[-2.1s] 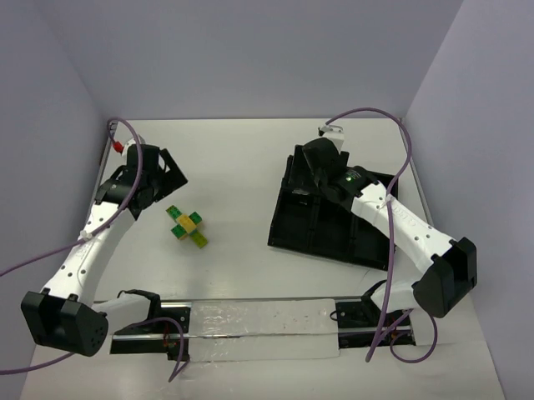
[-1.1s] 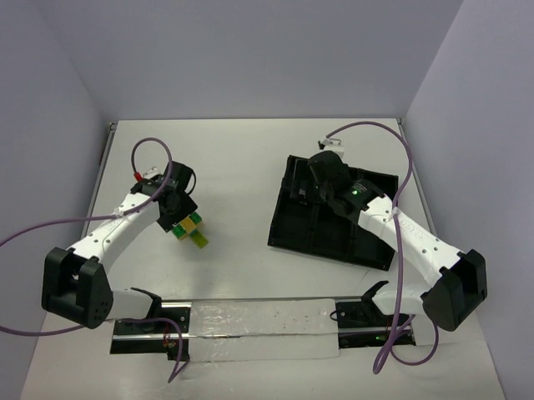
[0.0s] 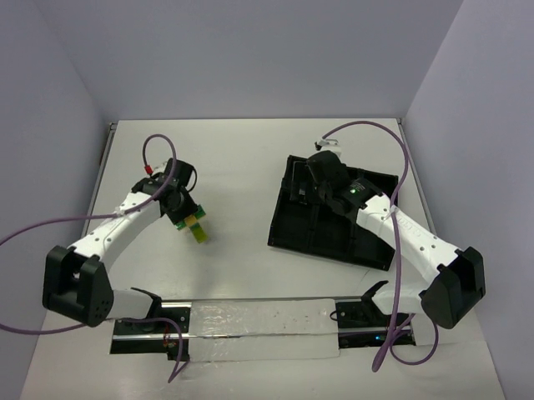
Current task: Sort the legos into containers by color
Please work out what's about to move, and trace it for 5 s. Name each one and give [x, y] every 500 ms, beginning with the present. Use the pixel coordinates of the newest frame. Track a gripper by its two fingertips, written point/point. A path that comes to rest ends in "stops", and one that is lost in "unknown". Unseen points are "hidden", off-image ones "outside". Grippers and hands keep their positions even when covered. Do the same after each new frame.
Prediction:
small green square brick: [181, 223] [205, 194] [224, 193] [228, 192] [227, 191] [225, 192] [234, 192] [239, 190] [246, 187] [250, 185] [245, 183]
small green square brick: [199, 212] [222, 185] [231, 182] [235, 181] [234, 179] [234, 181] [246, 184] [252, 183] [260, 182] stops
long yellow plate: [191, 220] [216, 190] [230, 188] [233, 188] [233, 186] [231, 187] [242, 192] [247, 190] [254, 188] [259, 185] [255, 182]
green rectangular plate: hidden [211, 171] [222, 170] [224, 170] [222, 168] [220, 168] [222, 168] [213, 175] [198, 188] [189, 196] [189, 196]
lime rounded brick: hidden [213, 167] [225, 165] [227, 165] [225, 163] [223, 163] [225, 163] hidden hidden hidden hidden
yellow rounded brick: [189, 219] [208, 190] [217, 188] [219, 188] [217, 186] [215, 187] [216, 187] [210, 192] [199, 201] [192, 207] [192, 207]
light blue brick: [192, 222] [214, 190] [225, 187] [227, 187] [226, 185] [224, 186] [225, 185] [216, 192] [203, 203] [194, 211] [194, 211]
lime rectangular brick: [199, 233] [219, 206] [229, 204] [231, 204] [230, 203] [228, 203] [228, 204] [221, 209] [207, 219] [199, 225] [199, 225]
robot's left gripper: [184, 218]/[192, 213] [207, 189]/[215, 186] [215, 188]/[223, 185] [216, 189]/[224, 185] [215, 188]/[223, 184] [213, 188]/[220, 184] [213, 187]/[220, 184] [196, 193]/[204, 189] [181, 208]/[199, 201] [189, 177]/[208, 169] [226, 179]/[241, 172]
robot's right gripper: [294, 190]/[323, 191] [261, 178]/[287, 176] [227, 186]/[249, 184] [225, 183]/[240, 183] [226, 181]/[236, 182] [227, 181]/[236, 182] [242, 184]/[252, 185] [250, 183]/[261, 183] [258, 179]/[268, 179] [259, 177]/[270, 177] [255, 177]/[265, 177]

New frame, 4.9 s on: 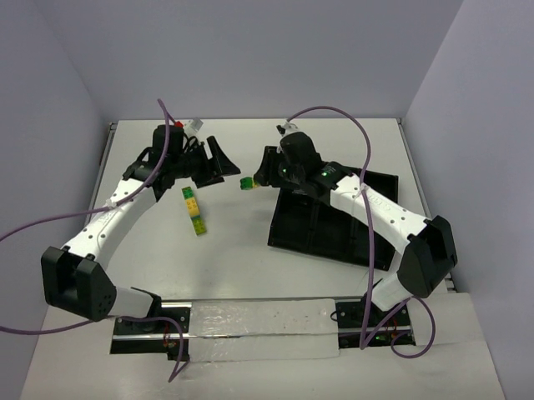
small green square brick: [246, 183] [241, 183] [238, 188] [236, 188] [253, 178] [291, 202] [298, 207] stops
small green square brick: [263, 179] [259, 178] [253, 181] [259, 180] [316, 174] hidden [325, 182] [300, 183] [289, 181] [287, 179] [283, 178]
long yellow plate: [256, 182] [250, 182] [245, 188] [248, 186] [310, 177] [350, 184] [326, 183] [289, 185] [277, 183] [273, 182] [270, 181]
robot's left gripper: [224, 178]/[239, 170] [234, 187]/[244, 183] [236, 187]/[243, 184] [235, 187]/[240, 185] [251, 178]/[257, 176] [289, 200]/[296, 200] [278, 192]/[298, 193] [262, 182]/[271, 178] [268, 190]/[274, 186] [271, 182]/[273, 180] [267, 182]/[268, 180]
robot's right gripper: [256, 177]/[266, 177] [249, 176]/[259, 176] [247, 178]/[257, 179] [256, 176]/[265, 176] [309, 170]/[320, 173] [353, 179]/[365, 184] [337, 182]/[348, 185] [291, 179]/[297, 181] [284, 177]/[288, 178] [283, 175]/[286, 176] [279, 172]/[283, 175]

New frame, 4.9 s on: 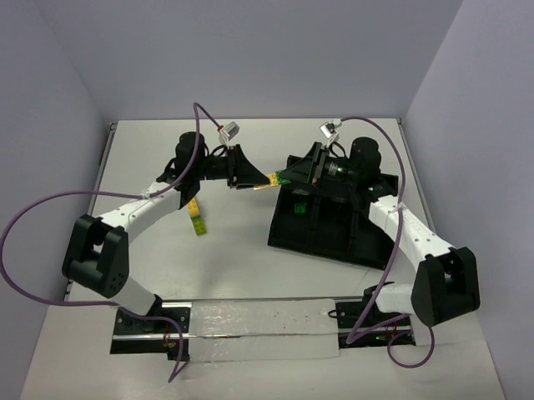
small green square brick: [284, 177] [281, 181] [279, 184] [276, 186] [277, 185] [277, 184] [286, 186] [301, 189] [289, 216] stops
long yellow plate: [270, 181] [269, 184] [267, 187] [265, 188] [265, 187] [264, 187] [264, 192] [260, 189] [254, 174] [274, 162] [304, 177]
robot's left gripper: [268, 182]/[269, 180] [262, 183]/[262, 183] [260, 187]/[260, 186] [258, 187]/[259, 187] [258, 187]/[259, 186] [258, 187]/[258, 186] [257, 192]/[258, 192] [255, 189]/[256, 188] [250, 175]/[251, 174] [269, 158]/[270, 158] [302, 177]/[303, 177]
robot's right gripper: [279, 173]/[282, 175] [283, 174]/[294, 178] [278, 177]/[296, 178] [277, 178]/[296, 178] [269, 182]/[287, 181] [271, 185]/[281, 185] [291, 182]/[299, 184] [301, 194]/[311, 195] [287, 208]/[306, 207] [313, 174]/[335, 178] [345, 180]/[367, 190]

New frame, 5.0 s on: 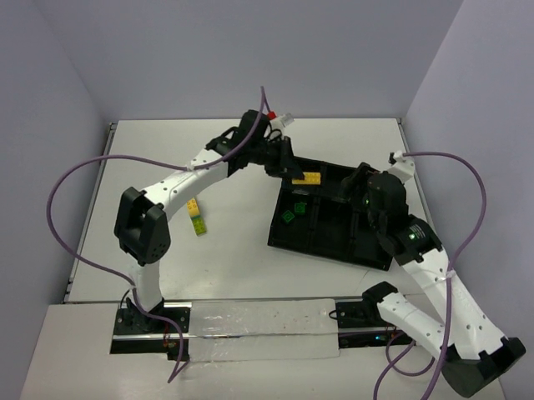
long yellow plate: [306, 178] [326, 217] [331, 232] stops
green rectangular plate: hidden hidden hidden [189, 196] hidden hidden hidden hidden hidden [258, 150] [259, 149]
yellow rounded brick: [192, 207] hidden hidden [192, 207] [193, 207] [204, 206] [206, 206] [210, 201] [214, 196] [235, 175] [245, 167]
light blue brick: [194, 211] hidden hidden [194, 211] [194, 211] [206, 210] [209, 208] [213, 205] [216, 200] [242, 177] [253, 167]
lime rectangular brick: [199, 225] [199, 225] [199, 225] [199, 225] [200, 225] [214, 220] [217, 217] [221, 214] [222, 213] [245, 194] [256, 188]
robot's left gripper: [302, 177]/[303, 177] [321, 212]/[332, 212] [307, 194]/[328, 195] [186, 194]/[210, 181] [180, 209]/[202, 199] [200, 210]/[221, 202] [202, 210]/[224, 202] [205, 204]/[216, 197] [208, 201]/[217, 197] [239, 166]/[243, 163] [245, 171]/[246, 169]
robot's right gripper: [345, 180]/[367, 190] [357, 175]/[378, 186] [352, 177]/[374, 187] [335, 180]/[358, 188] [329, 182]/[351, 189] [327, 183]/[349, 189] [326, 183]/[348, 189] [326, 183]/[349, 189] [325, 182]/[347, 188] [305, 179]/[324, 181] [269, 166]/[281, 165]

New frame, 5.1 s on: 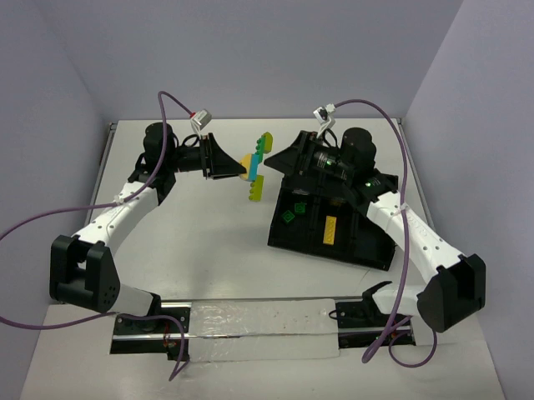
green rectangular plate: [259, 149] [258, 148] [258, 148] [259, 152] [276, 164] [296, 187] [291, 187] [272, 170] [265, 162] [264, 162] [261, 164]
lime rounded brick: [267, 143] [266, 140] [265, 139] [263, 142] [278, 153] [297, 175] [293, 176] [275, 158] [268, 151] [267, 151] [264, 153]
yellow rounded brick: [245, 167] [244, 166] [238, 165] [225, 164] [193, 184] [188, 201] [187, 200] [187, 200] [187, 200] hidden hidden
light blue brick: [254, 168] [252, 166] [246, 165] [234, 164] [198, 185] [190, 205] [189, 205] [189, 205] [189, 205] hidden hidden
lime rectangular brick: [256, 188] [255, 188] [250, 186] [239, 183] [204, 199] [194, 217] stops
robot's left gripper: [244, 171]/[246, 169] [243, 170]/[243, 168] [242, 169]/[242, 168] [227, 168]/[228, 166] [188, 188]/[196, 184] [184, 202]/[192, 199] [181, 178]/[202, 168] [244, 183]/[254, 176] [263, 182]/[266, 180] [268, 176]/[268, 173] [269, 173]/[269, 171]
robot's right gripper: [265, 160]/[277, 158] [258, 145]/[267, 147] [253, 144]/[254, 144] [254, 145]/[256, 146] [270, 157]/[277, 158] [292, 185]/[300, 187] [290, 181]/[298, 182] [263, 163]/[269, 166] [259, 155]/[263, 158] [258, 155]/[261, 159] [255, 157]/[258, 160]

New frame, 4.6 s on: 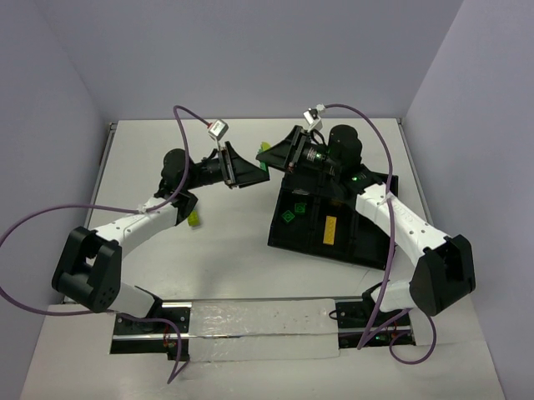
green rectangular plate: [263, 162] [260, 164] [258, 168] [255, 170] [248, 169] [253, 168] [282, 195] hidden hidden [300, 231] [300, 231]
lime rounded brick: [266, 152] [264, 154] [262, 160] [259, 161] [261, 163] [281, 167] [337, 202] hidden hidden [371, 251] [371, 251]
robot's left gripper: [269, 176]/[269, 173] [269, 174]/[269, 172] [267, 181]/[267, 178] [262, 181]/[263, 179] [261, 181]/[261, 179] [248, 181]/[250, 179] [282, 198]/[288, 198] [294, 216]/[302, 217] [286, 215]/[303, 218] [275, 192]/[300, 196] [196, 193]/[222, 186]
robot's right gripper: [257, 156]/[260, 160] [255, 157]/[258, 160] [251, 162]/[258, 167] [254, 162]/[261, 166] [256, 163]/[261, 166] [269, 164]/[275, 168] [330, 197]/[340, 201] [364, 229]/[372, 237] [376, 229]/[384, 238] [364, 220]/[379, 233] [325, 200]/[344, 207]

